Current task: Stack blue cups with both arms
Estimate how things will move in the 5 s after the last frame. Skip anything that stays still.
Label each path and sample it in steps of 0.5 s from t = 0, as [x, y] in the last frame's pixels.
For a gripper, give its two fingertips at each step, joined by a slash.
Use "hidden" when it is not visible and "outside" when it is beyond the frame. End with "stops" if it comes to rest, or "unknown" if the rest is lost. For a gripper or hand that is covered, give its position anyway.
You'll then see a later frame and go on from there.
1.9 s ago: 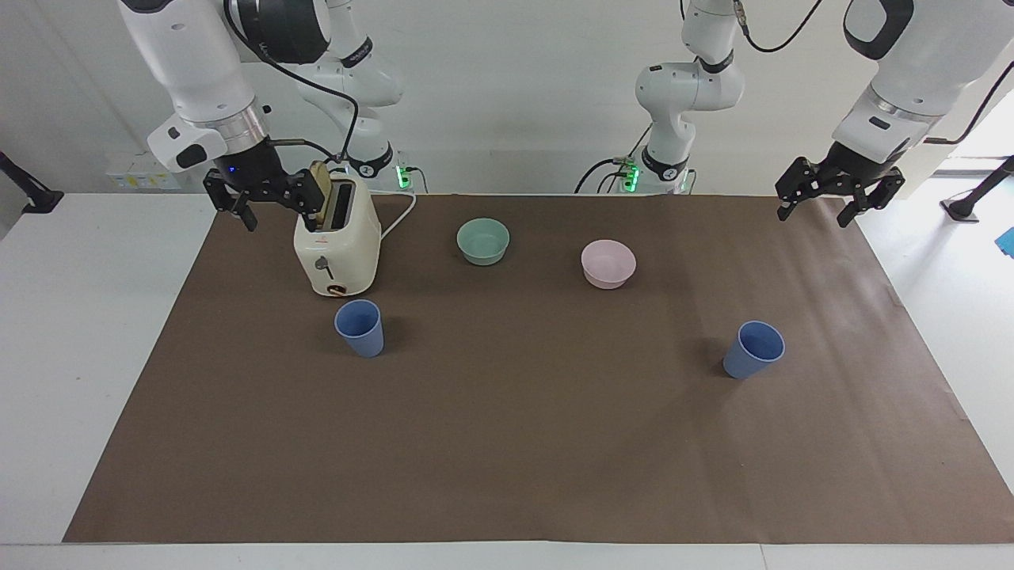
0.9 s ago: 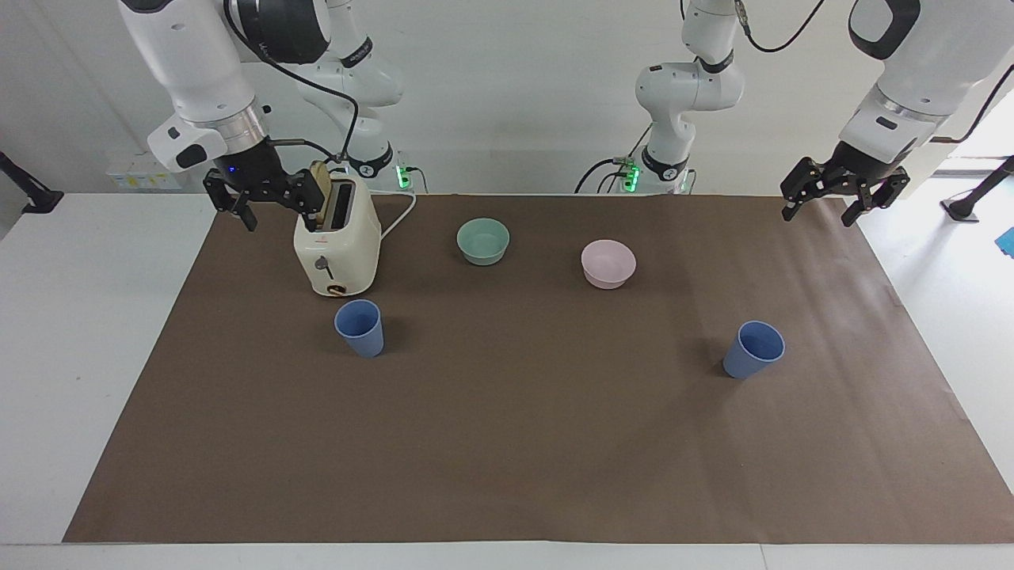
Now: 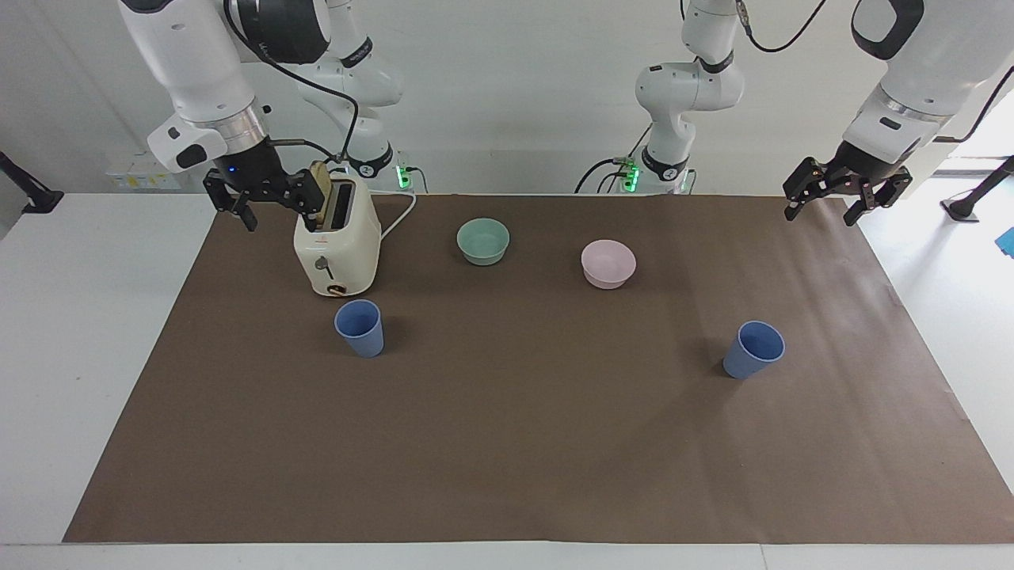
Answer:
robot's left gripper: [793, 216]/[848, 220] [791, 216]/[847, 220] [791, 216]/[846, 220] [790, 217]/[846, 221] [790, 217]/[847, 222] [792, 219]/[849, 223] [794, 219]/[850, 223] [796, 219]/[852, 223] [792, 243]/[847, 247] [799, 278]/[852, 283] [783, 328]/[833, 332]

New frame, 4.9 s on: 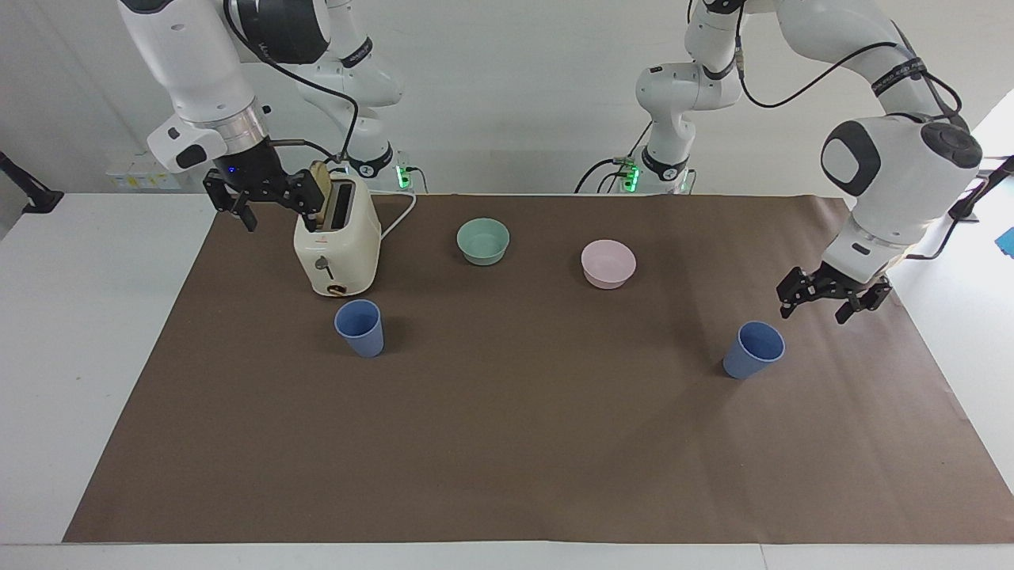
blue cup: [754, 350] [754, 350] [754, 350] [751, 349] [743, 347] [702, 344] [637, 337] [598, 329] [568, 329] [550, 329] [551, 328]
robot's left gripper: [787, 318]/[838, 322] [771, 343]/[815, 346] [762, 345]/[798, 348] [761, 348]/[780, 349] [766, 349]/[768, 349] [717, 347]/[719, 347] [634, 334]/[636, 334] [588, 323]/[589, 323] [565, 322]/[568, 322] [560, 319]/[599, 318] [641, 286]/[689, 288]
robot's right gripper: [252, 222]/[309, 223] [252, 222]/[309, 223] [252, 222]/[309, 223] [252, 222]/[309, 223] [252, 222]/[309, 223] [252, 222]/[309, 223] [252, 222]/[309, 223] [251, 222]/[307, 223] [250, 222]/[307, 223] [251, 222]/[307, 224] [262, 266]/[315, 268]

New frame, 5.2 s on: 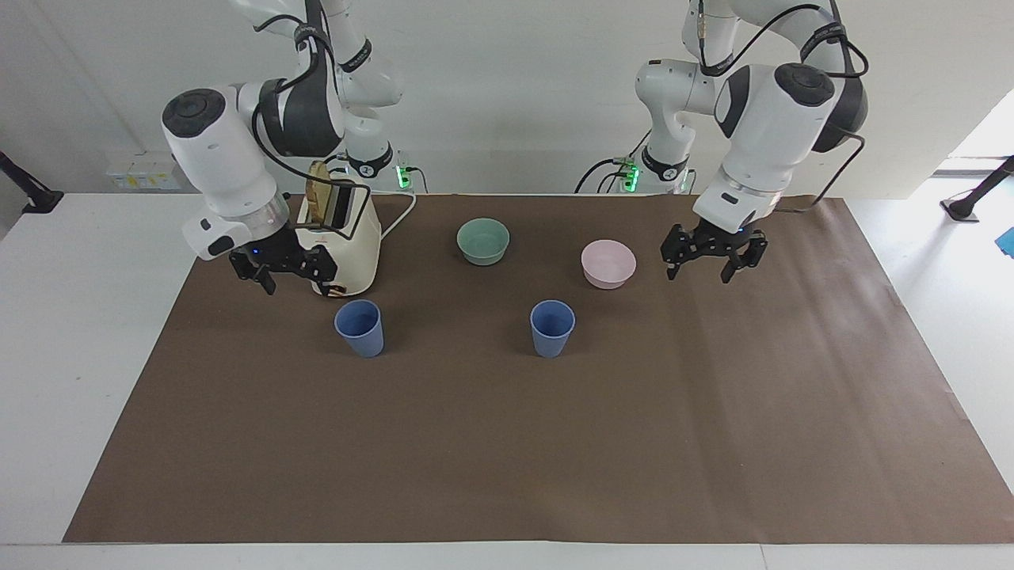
blue cup: [360, 328] [360, 328] [361, 328] [363, 332] [391, 325] [433, 310] [529, 296] [551, 303] stops
robot's left gripper: [675, 277]/[725, 280] [756, 248]/[811, 252] [789, 226]/[845, 230] stops
robot's right gripper: [271, 286]/[323, 288] [295, 319]/[342, 320] [311, 326]/[347, 327] [336, 329]/[339, 329] [372, 318]/[375, 318] [454, 283]/[458, 283] [515, 276]/[518, 276] [525, 297]/[528, 297] [527, 295]/[530, 295] [527, 299]/[530, 299] [528, 308]/[531, 308]

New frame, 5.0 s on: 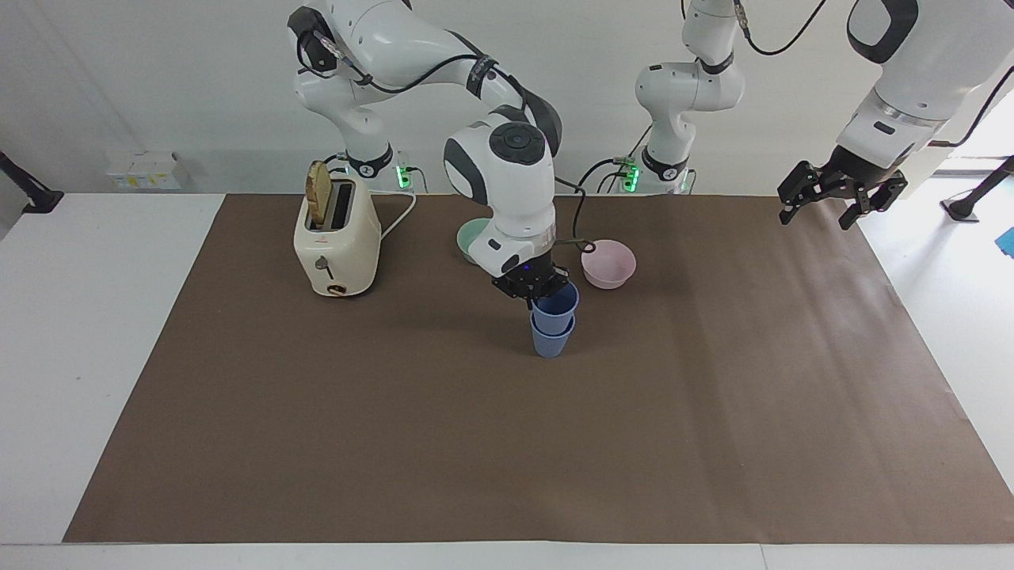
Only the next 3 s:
robot's right gripper: [529, 309]/[531, 309] [516, 310]/[548, 310] [481, 285]/[531, 288] [390, 249]/[446, 253] [305, 219]/[366, 223] [250, 219]/[310, 221] [243, 220]/[302, 222]

